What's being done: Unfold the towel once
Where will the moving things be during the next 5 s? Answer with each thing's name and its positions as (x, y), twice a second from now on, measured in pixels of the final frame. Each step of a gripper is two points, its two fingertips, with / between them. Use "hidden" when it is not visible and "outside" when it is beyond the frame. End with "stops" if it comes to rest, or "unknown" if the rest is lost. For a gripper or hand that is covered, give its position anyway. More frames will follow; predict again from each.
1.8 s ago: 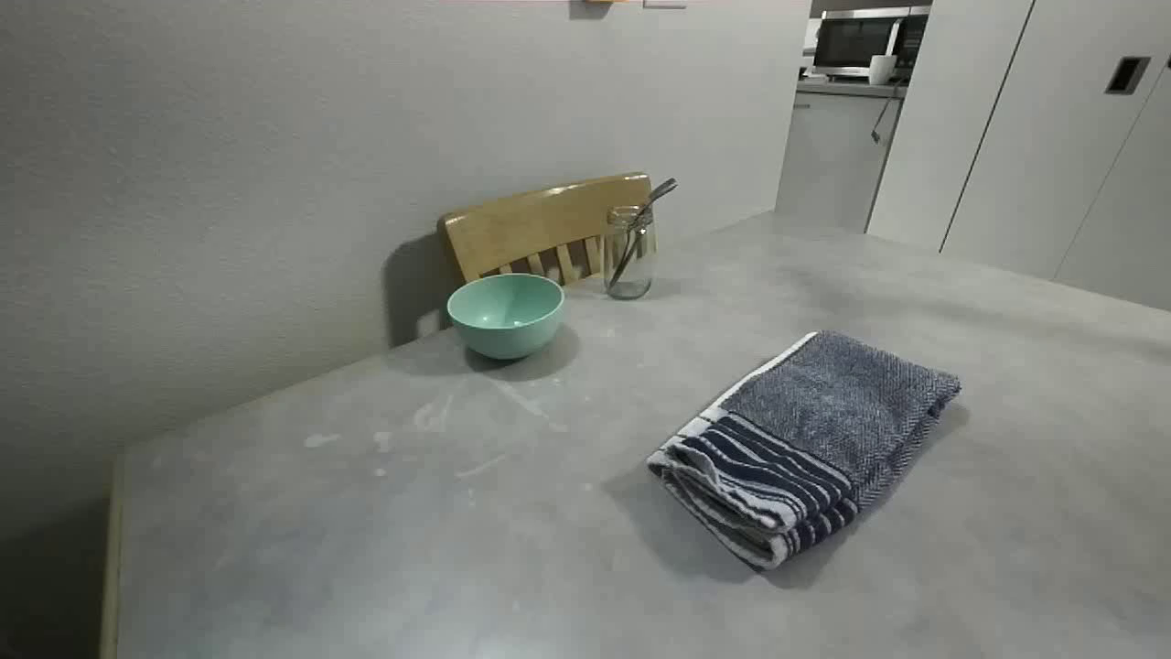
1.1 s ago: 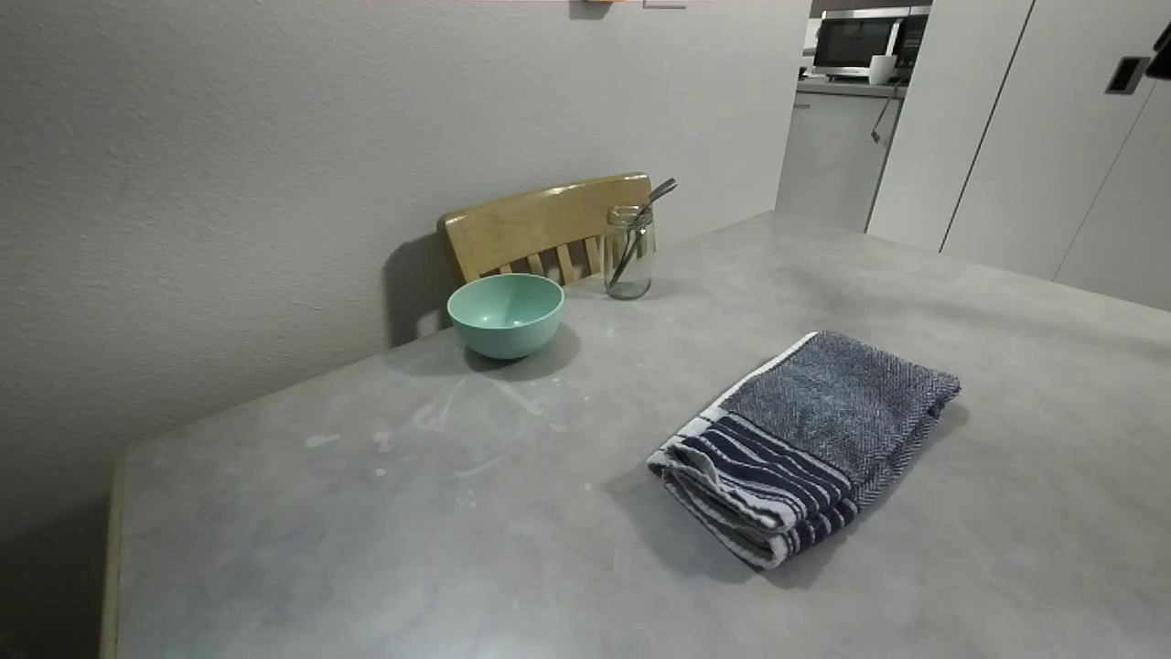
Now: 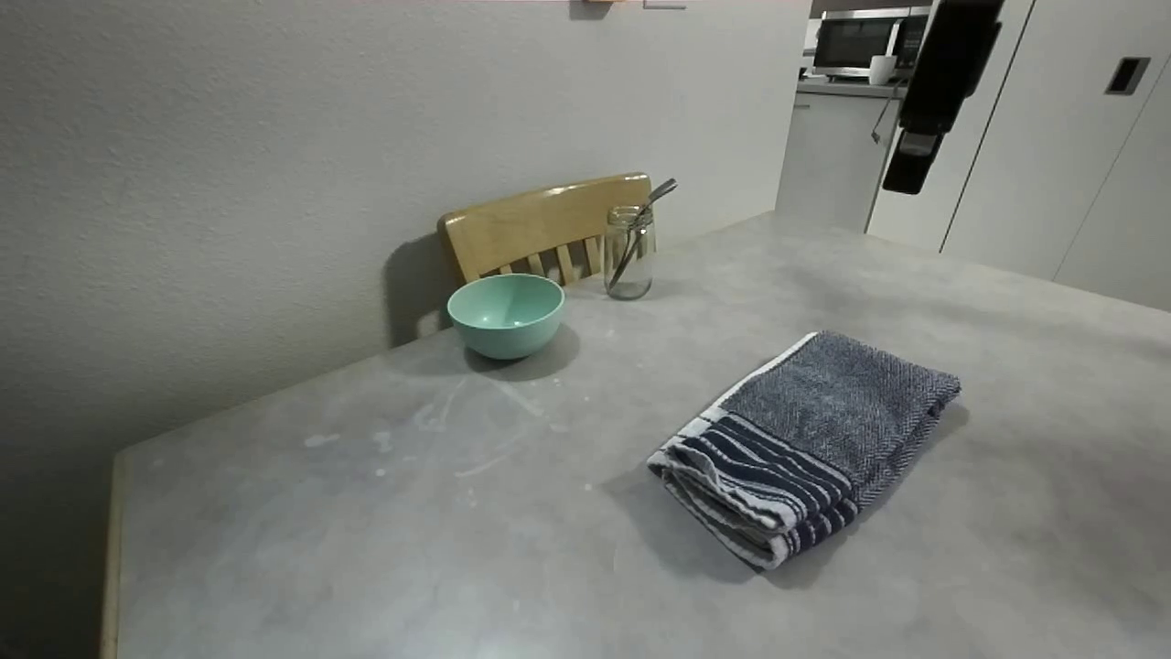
gripper: (911, 158)/(900, 185) (886, 182)/(875, 215) (802, 227)/(778, 273) (712, 297)/(688, 348) (676, 356)/(653, 410) (676, 352)/(642, 403) (671, 418)/(595, 476) (739, 437)/(660, 505) (756, 449)/(686, 520) (773, 463)/(711, 532) (781, 447)/(722, 517)

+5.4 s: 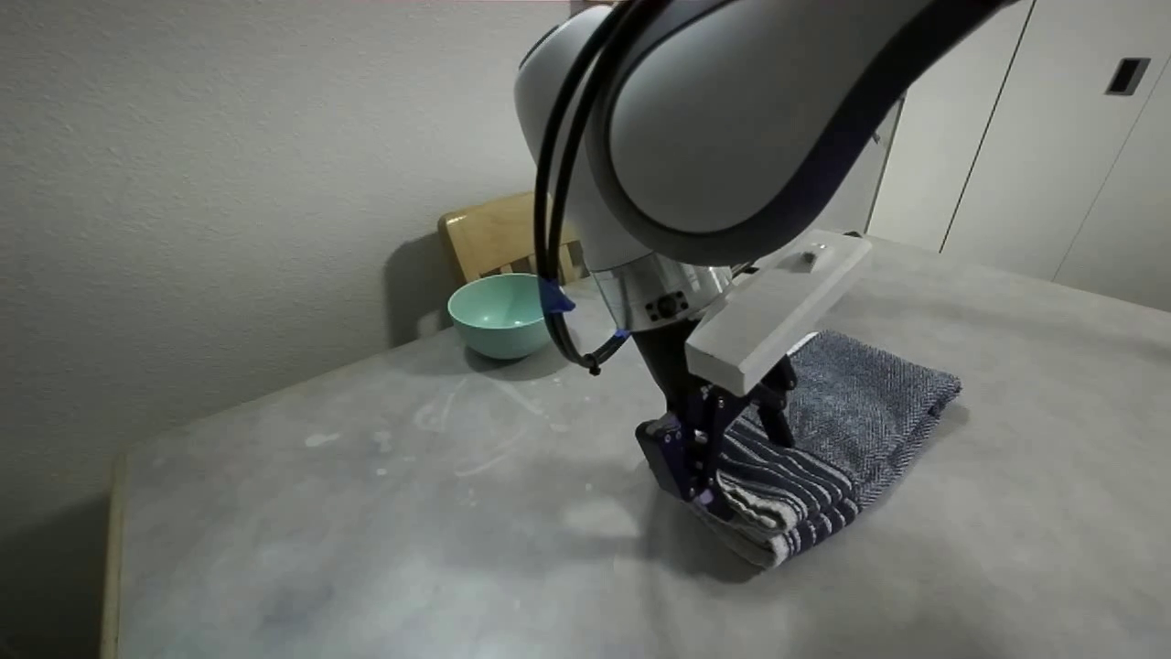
blue striped towel: (809, 441) (809, 441) (809, 441) (809, 441) (809, 441) (805, 441) (757, 449) (709, 450) (692, 446) (698, 430) (720, 415)
gripper: (776, 444)/(723, 510) (769, 462)/(729, 514) (760, 469)/(727, 514) (750, 460)/(716, 504) (737, 476)/(727, 489) (723, 480)/(720, 483) (646, 465)/(644, 469) (591, 444)/(589, 448) (594, 409)/(594, 412) (697, 351)/(699, 353) (838, 298)/(840, 300)

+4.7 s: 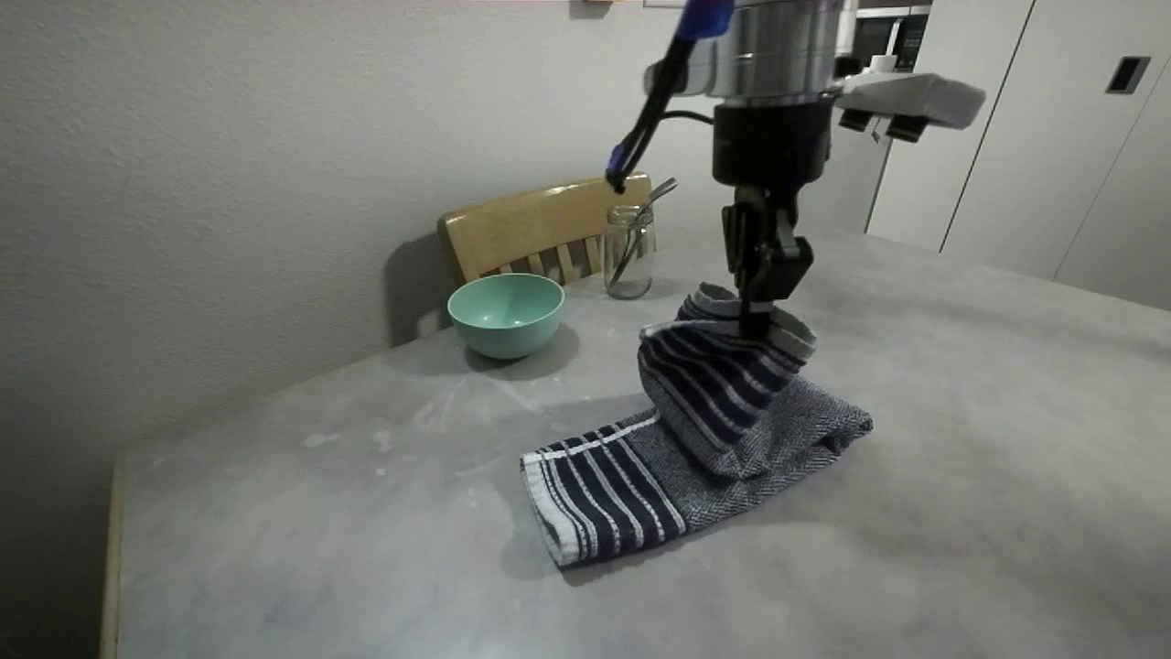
blue striped towel: (701, 423) (730, 411) (759, 399) (794, 396) (823, 405) (823, 405) (820, 397) (830, 382) (813, 401) (807, 408) (807, 408)
gripper: (746, 329)/(748, 331) (859, 279)/(861, 281) (896, 256)/(899, 257) (976, 266)/(980, 266) (1051, 268)/(1056, 269) (1054, 268)/(1059, 268) (1017, 256)/(1021, 257) (998, 211)/(1002, 212) (965, 200)/(1005, 206) (949, 201)/(1021, 209) (1007, 271)/(1044, 273)

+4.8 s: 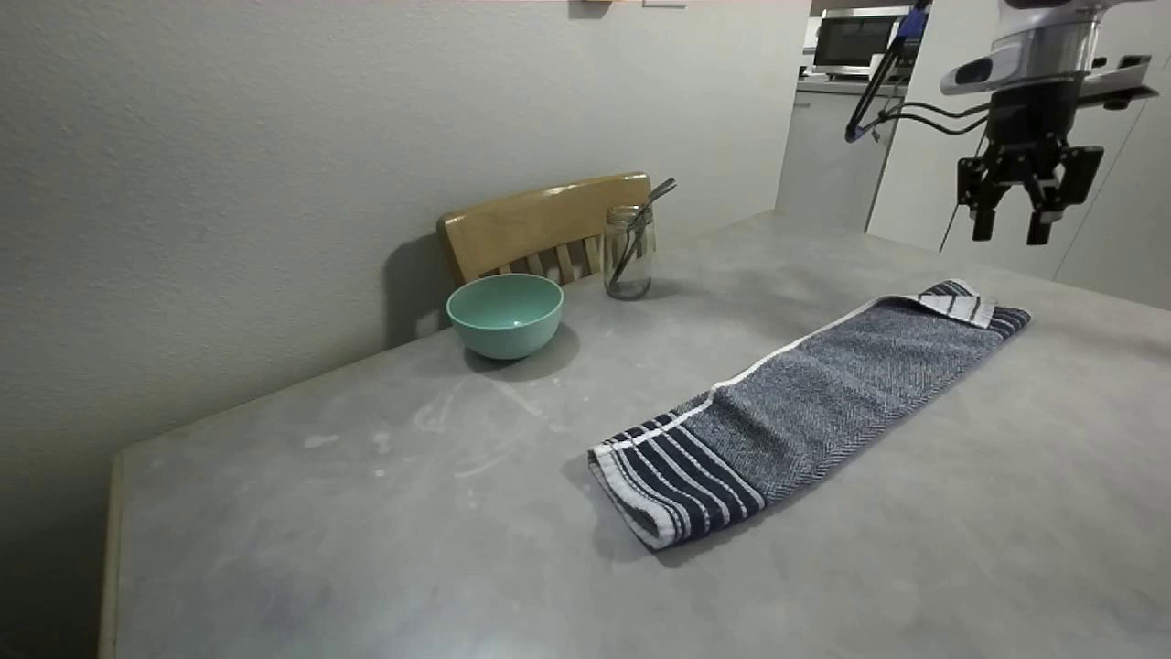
gripper: (983, 243)/(1036, 246) (1030, 302)/(1042, 303) (1037, 311)/(1037, 311) (1024, 305)/(1024, 305) (1010, 308)/(1010, 308) (993, 308)/(993, 309) (973, 298)/(974, 298) (963, 276)/(963, 276) (954, 261)/(959, 275) (936, 253)/(936, 283) (885, 288)/(880, 324)

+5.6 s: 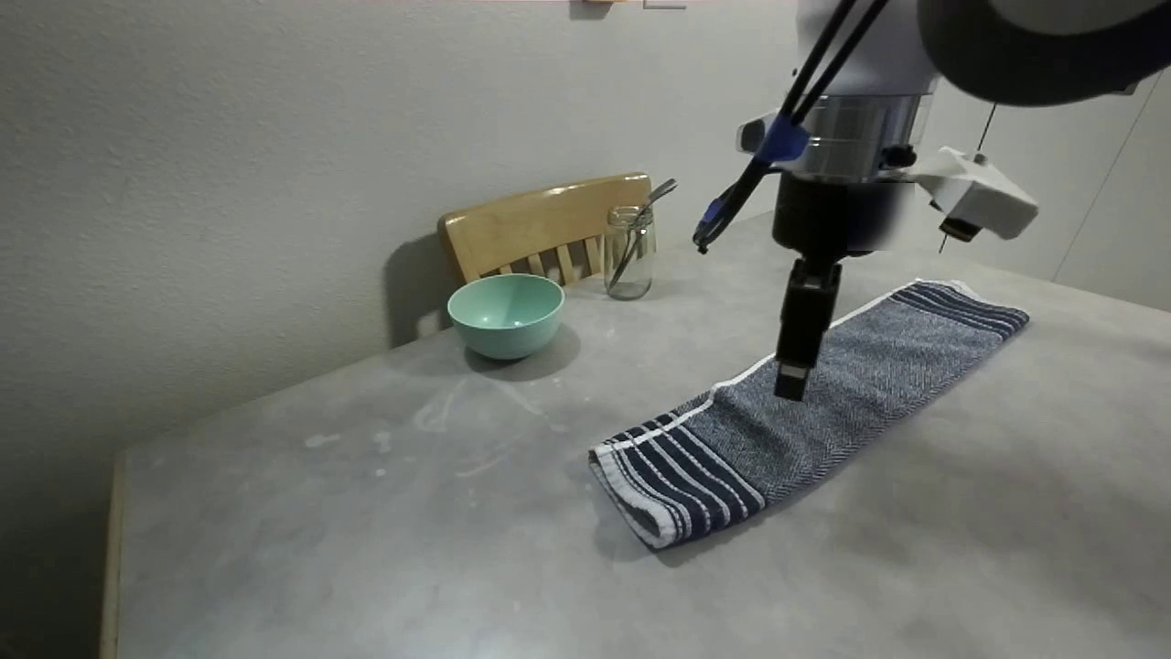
blue striped towel: (807, 408) (807, 408) (807, 408) (807, 408) (807, 408) (807, 408) (809, 408) (810, 408) (809, 408) (790, 412) (772, 412)
gripper: (796, 343)/(787, 392) (675, 393)/(629, 444) (649, 407)/(595, 460) (667, 428)/(595, 491) (669, 446)/(594, 508) (668, 460)/(597, 518) (647, 477)/(605, 510) (651, 489)/(627, 506) (643, 499)/(639, 502) (592, 510)/(589, 513) (557, 516)/(554, 521)

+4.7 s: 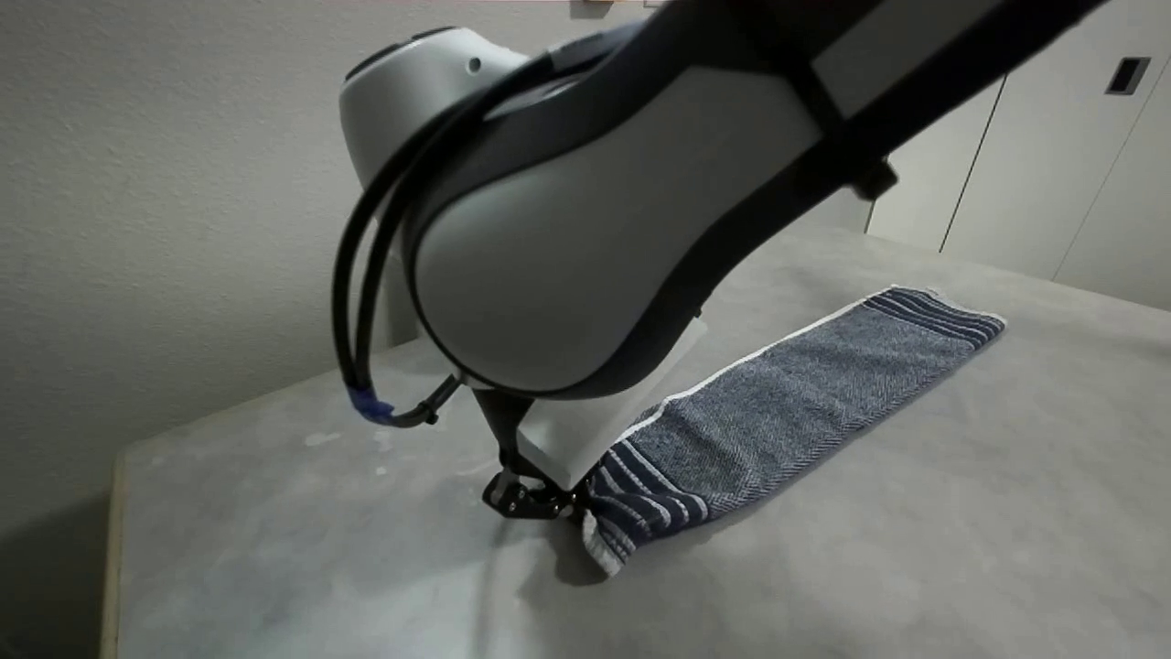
blue striped towel: (781, 414) (767, 412) (753, 410) (744, 406) (757, 395) (771, 384) (778, 379) (778, 379) (784, 361) (803, 340) (825, 319)
gripper: (581, 515)/(578, 519) (541, 514)/(538, 518) (513, 503)/(510, 508) (523, 459)/(520, 463) (600, 390)/(598, 393) (715, 316)/(713, 320) (735, 310)/(733, 313) (731, 310)/(729, 313) (744, 265)/(742, 268) (819, 219)/(817, 222) (875, 194)/(873, 197)

